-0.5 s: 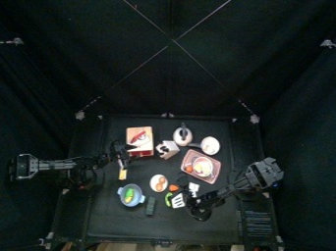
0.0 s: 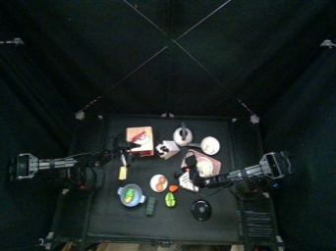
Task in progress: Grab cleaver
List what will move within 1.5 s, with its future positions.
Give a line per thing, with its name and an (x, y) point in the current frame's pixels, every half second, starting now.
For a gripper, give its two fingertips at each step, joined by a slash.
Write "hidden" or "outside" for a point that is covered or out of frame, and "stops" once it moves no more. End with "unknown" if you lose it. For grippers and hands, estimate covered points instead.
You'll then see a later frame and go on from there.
left gripper: (141, 146)/(141, 155) (149, 140)/(150, 149) (156, 140)/(157, 149) (160, 143)/(159, 153)
right gripper: (175, 178)/(176, 173) (178, 158)/(179, 154) (178, 149)/(180, 145) (177, 149)/(179, 145)

